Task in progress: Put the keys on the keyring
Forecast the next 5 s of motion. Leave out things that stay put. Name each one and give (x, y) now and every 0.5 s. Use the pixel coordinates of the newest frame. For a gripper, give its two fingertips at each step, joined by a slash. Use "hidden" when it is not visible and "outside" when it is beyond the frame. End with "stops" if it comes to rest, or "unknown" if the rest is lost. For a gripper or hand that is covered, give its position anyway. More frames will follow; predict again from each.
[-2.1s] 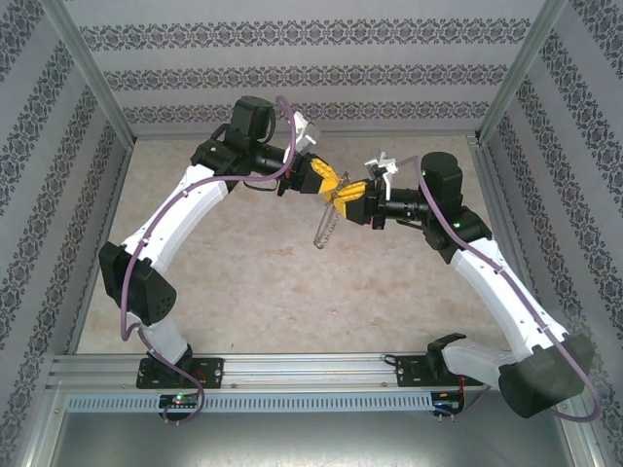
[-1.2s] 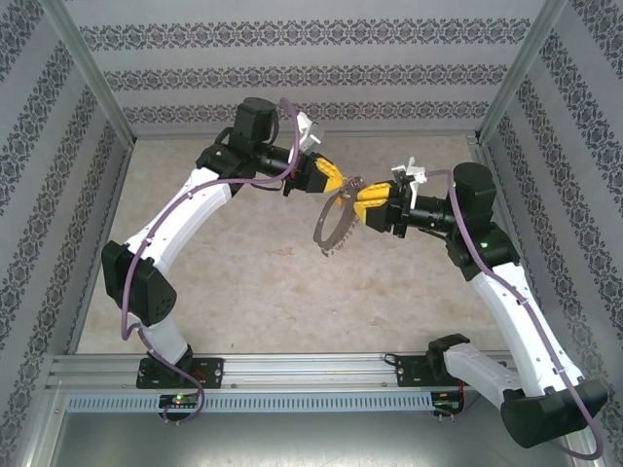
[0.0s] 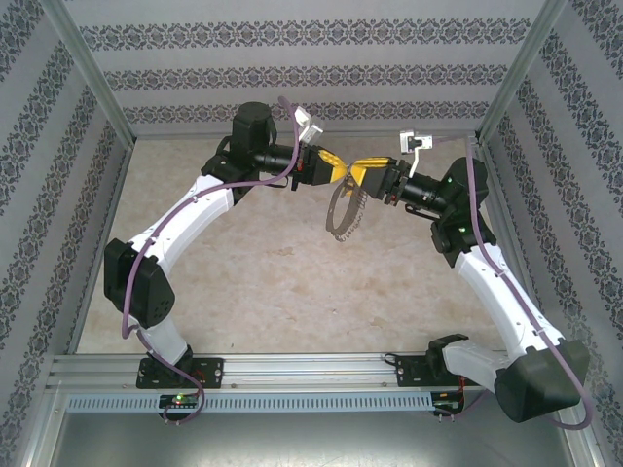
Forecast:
metal keyring plate with small rings: (346, 204) (346, 200) (347, 197) (342, 198) (346, 198) (340, 196) (332, 193) (333, 201) (331, 215) (329, 221) (336, 214)
key with yellow tag: (348, 189) (348, 187) (349, 186) (345, 185) (346, 186) (344, 183) (341, 182) (341, 193) (337, 201) stops
robot's left gripper: (345, 170)/(345, 170) (345, 170)/(345, 170) (345, 169)/(345, 169) (346, 168)/(346, 168) (346, 167)/(346, 167) (346, 167)/(346, 167) (315, 148)/(317, 159) (315, 161)/(315, 172) (330, 181)/(329, 191) (337, 186)/(336, 193) (336, 189)/(336, 190)
robot's right gripper: (353, 169)/(355, 165) (353, 171)/(355, 168) (354, 172)/(357, 169) (353, 173)/(355, 171) (352, 170)/(355, 167) (350, 170)/(350, 170) (345, 166)/(345, 165) (334, 182)/(334, 182) (338, 191)/(338, 191) stops

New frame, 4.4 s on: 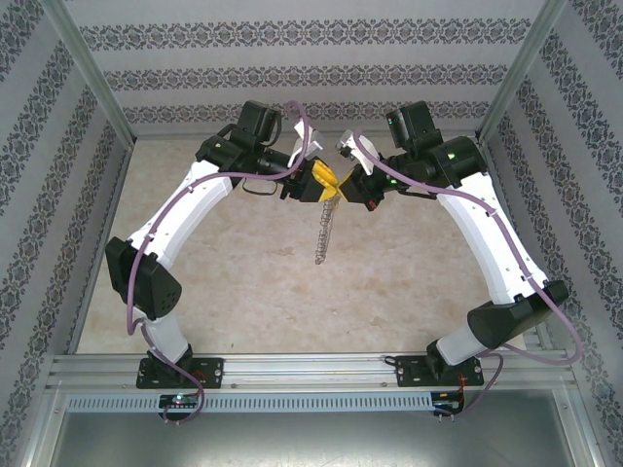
metal keyring plate with small rings: (327, 223) (335, 216) (341, 210) (335, 216) (341, 212) (337, 216) (328, 219) (319, 222) (349, 226) (348, 223) (343, 232)
key with yellow tag: (334, 199) (335, 201) (337, 203) (340, 206) (342, 206) (345, 203) (343, 205) (341, 206) (344, 213) (349, 213) (350, 218)
robot's left gripper: (336, 184)/(335, 193) (336, 189)/(336, 190) (336, 187)/(336, 192) (337, 189)/(337, 189) (340, 191)/(340, 191) (340, 185)/(340, 185) (339, 186)/(339, 186) (343, 191)/(343, 191) (349, 193)/(349, 193) stops
robot's right gripper: (338, 191)/(338, 191) (340, 191)/(340, 191) (340, 190)/(340, 190) (344, 189)/(350, 182) (371, 187)/(373, 186) (352, 207)/(358, 202) (354, 205)/(356, 202) (334, 207)/(335, 205) (348, 210)/(352, 204) (356, 206)/(360, 199) (349, 204)/(351, 198)

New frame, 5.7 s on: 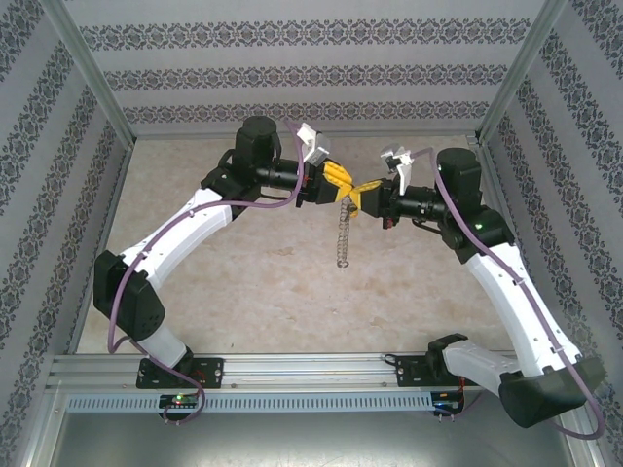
metal keyring plate with small rings: (345, 228) (343, 225) (341, 222) (339, 219) (342, 207) (328, 189) (327, 191) (325, 194) (325, 190) (321, 186) (316, 173)
key with yellow tag: (352, 209) (350, 209) (348, 209) (346, 209) (342, 194) (331, 181) (329, 182) (326, 184) (325, 183) (325, 183) (330, 185)
robot's left gripper: (350, 182)/(350, 189) (331, 166)/(340, 196) (312, 160)/(329, 190) (302, 160)/(318, 164) (291, 177)/(295, 156) (300, 206)/(299, 178) (315, 209)/(310, 182) (319, 199)/(309, 173) (315, 193)/(306, 174) (313, 193)/(306, 179) (312, 186)/(308, 180)
robot's right gripper: (352, 194)/(352, 194) (348, 203)/(348, 203) (344, 203)/(344, 203) (342, 194)/(343, 194) (343, 176)/(343, 176) (332, 162)/(332, 162) (325, 161)/(325, 161) (323, 164)/(323, 164) (324, 166)/(324, 166) stops

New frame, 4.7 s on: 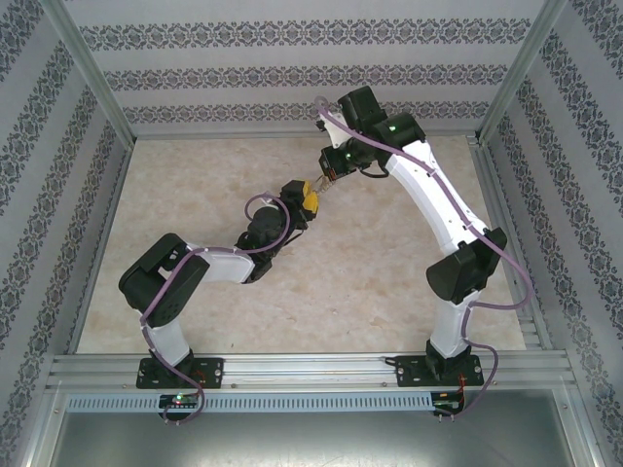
metal keyring plate with small rings: (317, 187) (314, 164) (316, 151) (318, 138) (320, 125) (322, 122) (325, 118) (329, 116) (334, 114) (341, 123) (344, 122)
key with yellow tag: (326, 184) (332, 186) (329, 184) (326, 182) (323, 180) (322, 176) (321, 172) (326, 172) (333, 174) (338, 179) (335, 174)
robot's left gripper: (313, 193)/(307, 181) (309, 179)/(308, 178) (304, 163)/(304, 163) (305, 130)/(305, 130) (303, 133)/(303, 133) (304, 129)/(304, 129) (307, 129)/(307, 129) (312, 128)/(312, 128) (315, 126)/(315, 126) (322, 132)/(322, 132) (323, 131)/(323, 131)
robot's right gripper: (325, 168)/(325, 168) (331, 172)/(331, 172) (346, 175)/(360, 172) (374, 188)/(388, 191) (370, 181)/(381, 185) (367, 177)/(376, 181) (358, 163)/(367, 169) (364, 170)/(374, 173) (362, 190)/(372, 187) (364, 183)/(374, 183) (360, 182)/(366, 180)

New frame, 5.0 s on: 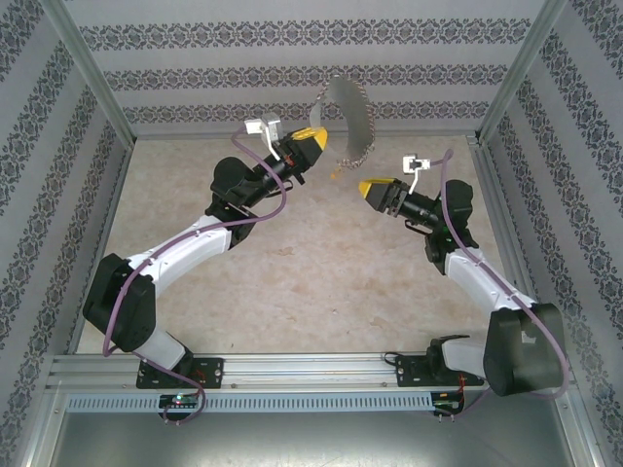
metal keyring plate with small rings: (344, 122) (342, 117) (344, 119) (349, 144) (356, 194) (364, 233) (365, 245) (361, 228) (358, 213) (356, 209) (346, 208)
key with yellow tag: (335, 174) (342, 176) (348, 180) (351, 201) (351, 247) (353, 281) (356, 287) (360, 270) (363, 256) (363, 253) (361, 242)
robot's left gripper: (324, 131)/(324, 131) (322, 125)/(322, 125) (325, 126)/(325, 127) (333, 152)/(333, 152) (339, 204)/(339, 204) (352, 241)/(352, 241) (355, 245)/(355, 245) (352, 229)/(352, 229) (344, 217)/(345, 217) (341, 212)/(342, 212) (327, 207)/(336, 202)
robot's right gripper: (360, 184)/(366, 182) (348, 197)/(356, 190) (343, 195)/(353, 186) (370, 197)/(382, 189) (395, 202)/(410, 201) (397, 207)/(412, 208) (392, 220)/(407, 223) (385, 233)/(398, 238) (376, 251)/(391, 259) (374, 251)/(389, 259) (372, 248)/(388, 257)

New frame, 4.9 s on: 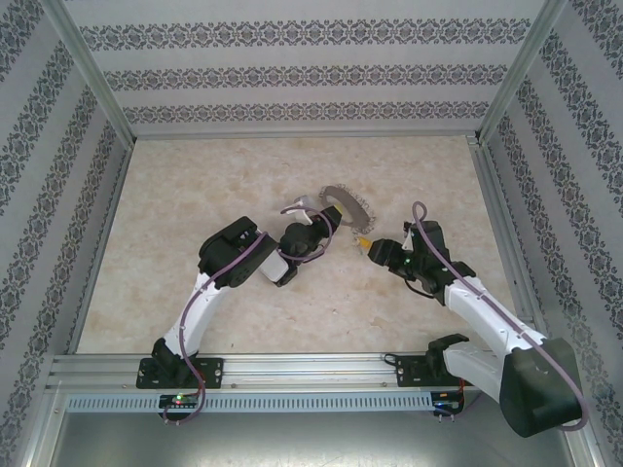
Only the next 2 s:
robot's left gripper: (330, 209)/(336, 206) (313, 211)/(326, 195) (301, 212)/(320, 194) (263, 181)/(296, 172) (180, 202)/(219, 198)
robot's right gripper: (372, 251)/(388, 259) (369, 247)/(386, 256) (366, 245)/(383, 254) (363, 233)/(390, 242) (405, 199)/(439, 207)

